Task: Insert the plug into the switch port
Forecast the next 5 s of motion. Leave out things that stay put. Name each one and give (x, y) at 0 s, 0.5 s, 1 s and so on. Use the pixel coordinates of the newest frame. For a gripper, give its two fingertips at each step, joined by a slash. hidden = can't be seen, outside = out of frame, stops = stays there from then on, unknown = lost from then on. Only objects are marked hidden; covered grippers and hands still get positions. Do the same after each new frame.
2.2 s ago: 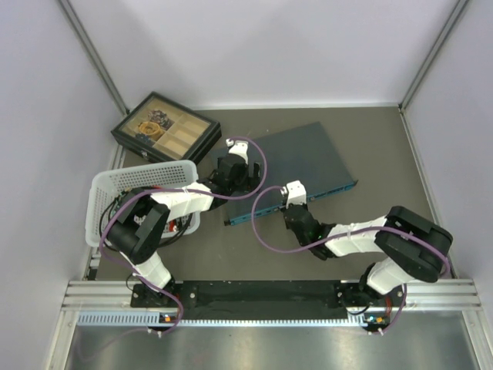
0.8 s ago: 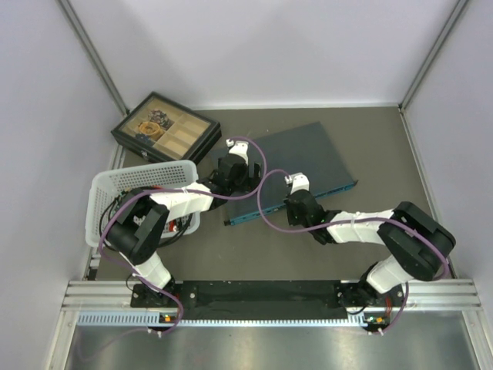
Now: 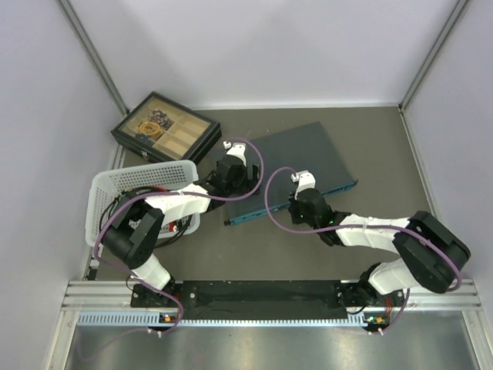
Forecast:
robot's left gripper: (236, 182)/(259, 185) (215, 171)/(241, 170) (162, 183)/(188, 171) (139, 208)/(157, 189) (127, 217)/(141, 196) (110, 207)/(125, 186) (111, 222)/(125, 201) (119, 203)/(134, 181) (154, 197)/(167, 184) (161, 194)/(169, 186) (167, 194)/(170, 191)
robot's right gripper: (290, 207)/(291, 207) (290, 210)/(305, 204) (284, 211)/(305, 200) (285, 213)/(306, 201) (282, 216)/(303, 204) stops

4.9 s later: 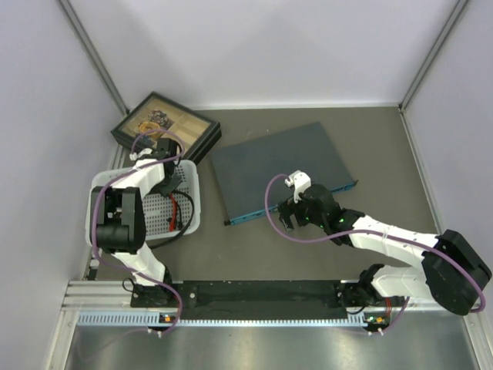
red network cable: (161, 200) (160, 194) (156, 184) (179, 170) (205, 157) (245, 163) (280, 181) (288, 186) (290, 192) (294, 206) (297, 210)
robot's left gripper: (166, 195)/(172, 189) (166, 192)/(166, 192) (153, 169)/(153, 169) (136, 146)/(136, 146) (175, 138)/(175, 138) (262, 183)/(262, 183) (284, 208)/(284, 208) (289, 213)/(289, 213) (279, 205)/(286, 215) (227, 158)/(252, 164) (243, 167)/(261, 168)
robot's right gripper: (281, 216)/(301, 203) (281, 216)/(301, 202) (281, 214)/(301, 200) (281, 212)/(302, 198) (283, 209)/(304, 196) (303, 177)/(328, 171) (303, 171)/(325, 168) (299, 178)/(314, 177) (305, 180)/(305, 180) (305, 193)/(305, 193) (304, 192)/(304, 192)

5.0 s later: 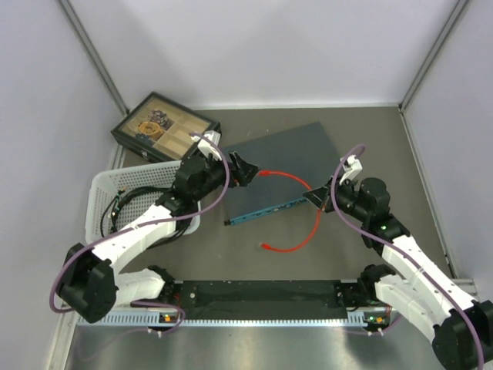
red network cable: (297, 210) (295, 210) (294, 214) (294, 216) (296, 210) (297, 214) (297, 220) (288, 229) (299, 234) (302, 239) (308, 236)
robot's left gripper: (242, 167)/(260, 167) (251, 170)/(266, 180) (262, 177)/(268, 189) (265, 182)/(266, 184) (262, 173)/(264, 175) (261, 178)/(262, 179) (262, 179)/(263, 180) (253, 170)/(263, 177) (257, 161)/(267, 176) (270, 168)/(272, 178) (271, 173)/(271, 173)
robot's right gripper: (304, 192)/(304, 192) (302, 192)/(302, 192) (301, 193)/(301, 193) (300, 194)/(300, 194) (297, 186)/(309, 175) (270, 190)/(278, 170) (264, 179)/(266, 172) (264, 183)/(264, 183) (273, 186)/(273, 186) (270, 192)/(270, 192) (267, 194)/(267, 194)

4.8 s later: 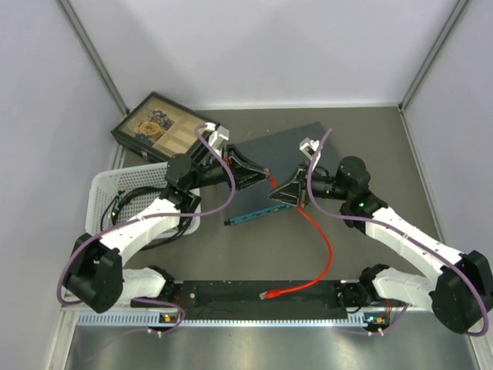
red network cable: (303, 239) (313, 233) (308, 215) (303, 198) (299, 183) (298, 180) (297, 178) (325, 196) (356, 215) (367, 223) (369, 227)
robot's left gripper: (271, 173)/(271, 174) (268, 168)/(268, 168) (247, 171)/(247, 171) (249, 174)/(249, 174) (262, 174)/(262, 174) (267, 175)/(267, 175) (266, 176)/(269, 173) (240, 167)/(260, 165) (257, 156)/(279, 160) (271, 152)/(291, 161) (272, 164)/(291, 175)
robot's right gripper: (268, 193)/(268, 193) (269, 197)/(272, 191) (280, 181)/(293, 166) (269, 195)/(278, 178) (264, 186)/(273, 173) (265, 179)/(270, 173) (272, 176)/(272, 176) (330, 168)/(330, 168) (331, 197)/(332, 197) (330, 202)/(331, 202) (336, 204)/(337, 204)

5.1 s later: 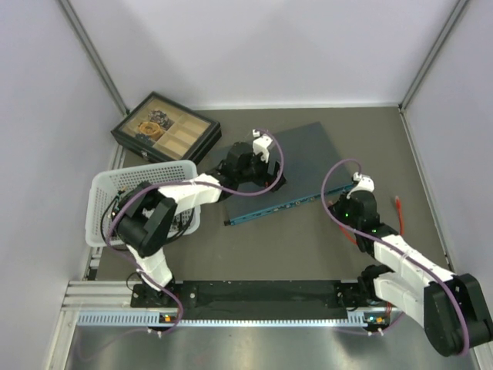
dark network switch with blue front: (279, 170) (279, 170) (279, 170) (279, 170) (279, 168) (280, 161) stops
robot's left gripper: (268, 170)/(286, 180) (241, 174)/(264, 178) (233, 215)/(257, 212) (225, 225)/(247, 219) (224, 224)/(246, 217) (213, 207)/(234, 200) (215, 186)/(239, 181) (224, 190)/(247, 191) (220, 187)/(244, 190) stops
robot's right gripper: (333, 207)/(333, 207) (328, 208)/(329, 208) (329, 204)/(329, 204) (328, 205)/(328, 205) (328, 205)/(328, 205) (327, 206)/(327, 206) (322, 209)/(323, 209) (328, 202)/(329, 202) (327, 194)/(327, 194) stops

